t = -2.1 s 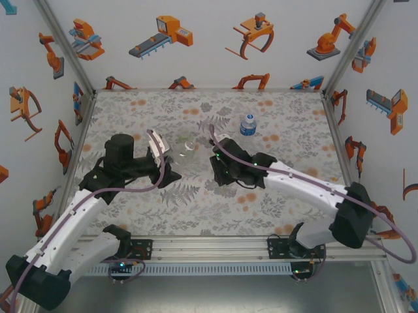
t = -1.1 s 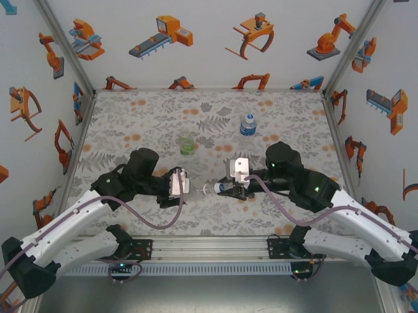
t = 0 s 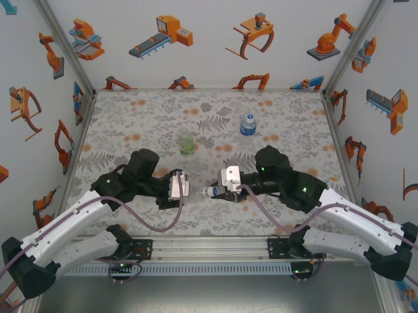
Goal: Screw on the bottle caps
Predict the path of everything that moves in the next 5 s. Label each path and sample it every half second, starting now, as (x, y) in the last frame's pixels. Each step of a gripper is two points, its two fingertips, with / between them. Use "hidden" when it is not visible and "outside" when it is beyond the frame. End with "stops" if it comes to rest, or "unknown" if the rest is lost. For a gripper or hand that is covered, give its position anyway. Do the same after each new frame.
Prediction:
robot's right gripper: (208, 196)/(207, 186) (208, 195)/(207, 185) (206, 196)/(205, 185) (205, 195)/(204, 185) (204, 181)/(209, 176) (211, 176)/(215, 180) (213, 173)/(218, 176) (212, 170)/(221, 174) (221, 164)/(231, 167) (219, 169)/(227, 158) (212, 198)/(211, 182)

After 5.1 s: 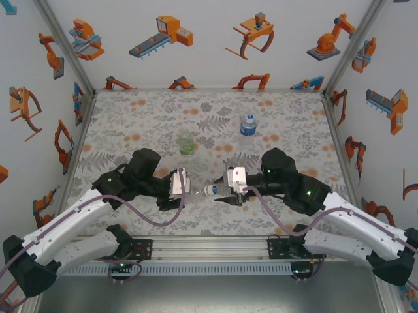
robot's right gripper: (212, 199)/(210, 183) (209, 197)/(208, 184) (208, 191)/(208, 181) (209, 173)/(214, 174) (213, 171)/(217, 174) (216, 167)/(223, 171) (224, 161)/(232, 159) (214, 189)/(216, 172) (210, 196)/(210, 182) (209, 192)/(209, 182) (213, 173)/(218, 172)

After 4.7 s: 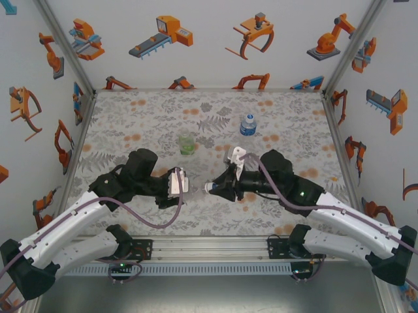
robot's left gripper: (190, 185)/(190, 200) (189, 183)/(189, 199) (191, 184)/(190, 200) (191, 185)/(191, 201) (192, 186)/(191, 201) (191, 186)/(191, 201) (191, 186)/(190, 201) (191, 186)/(190, 202) (194, 188)/(193, 204) stops
robot's right gripper: (208, 183)/(211, 175) (216, 171)/(220, 173) (220, 166)/(226, 169) (219, 163)/(228, 159) (212, 194)/(213, 176) (207, 194)/(207, 181) (206, 194)/(206, 181) (205, 192)/(206, 182) (204, 193)/(204, 183) (204, 194)/(204, 184) (209, 197)/(209, 181)

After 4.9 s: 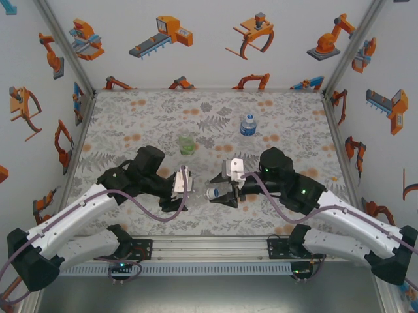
robot's left gripper: (195, 191)/(193, 206) (195, 191)/(193, 206) (195, 191)/(193, 206) (193, 191)/(192, 206) (189, 185)/(189, 200) (194, 185)/(192, 200) (194, 188)/(192, 203) (195, 189)/(192, 204) (193, 188)/(191, 203) (189, 184)/(189, 199) (192, 186)/(192, 201)
robot's right gripper: (208, 197)/(207, 180) (210, 195)/(210, 183) (210, 196)/(210, 184) (208, 188)/(210, 180) (210, 172)/(214, 175) (215, 169)/(222, 163) (212, 199)/(210, 181) (208, 198)/(206, 188) (205, 184)/(206, 177) (210, 170)/(214, 173) (216, 168)/(225, 160)

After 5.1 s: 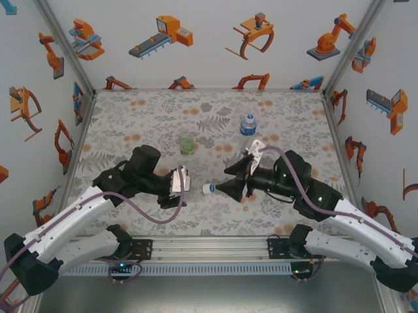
white and blue bottle cap: (208, 188) (208, 190) (208, 191) (208, 191) (207, 191) (205, 191) (203, 190) (202, 193) stops
robot's left gripper: (193, 187)/(192, 202) (194, 188)/(192, 204) (194, 188)/(192, 204) (194, 188)/(192, 204) (193, 188)/(191, 204) (190, 189)/(188, 204) (189, 186)/(188, 201) (195, 186)/(193, 202) (198, 194)/(191, 211) (199, 196)/(191, 214) (199, 197)/(191, 215)
robot's right gripper: (216, 177)/(223, 164) (210, 197)/(207, 179) (207, 198)/(205, 185) (206, 197)/(204, 185) (205, 195)/(203, 185) (200, 180)/(205, 176) (206, 171)/(211, 173) (207, 170)/(211, 154) (201, 204)/(194, 188) (202, 208)/(195, 193) (200, 206)/(194, 193)

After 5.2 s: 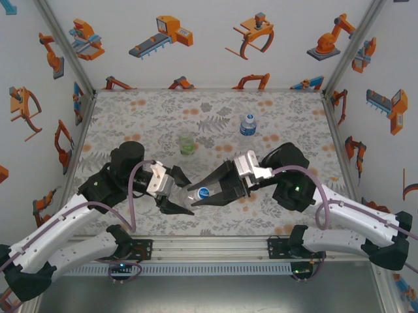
clear plastic bottle: (185, 195) (197, 180) (208, 165) (216, 151) (223, 138) (227, 131) (227, 132) (227, 132) (227, 132) (227, 132) hidden
white and blue bottle cap: (201, 194) hidden hidden hidden hidden hidden hidden hidden hidden (229, 116) hidden
robot's left gripper: (199, 193)/(192, 211) (201, 171)/(202, 188) (199, 161)/(202, 191) (179, 151)/(191, 176) (174, 150)/(189, 171) (175, 151)/(190, 171) (176, 151)/(190, 171) (173, 148)/(187, 169) (163, 144)/(180, 163) stops
robot's right gripper: (198, 199)/(194, 186) (203, 159)/(207, 150) (208, 148)/(213, 140) (221, 121)/(227, 117) (220, 104)/(225, 101) (221, 106)/(227, 103) (221, 107)/(227, 104) (220, 107)/(229, 102) (208, 108)/(216, 102) (185, 132)/(197, 117) (178, 137)/(185, 124)

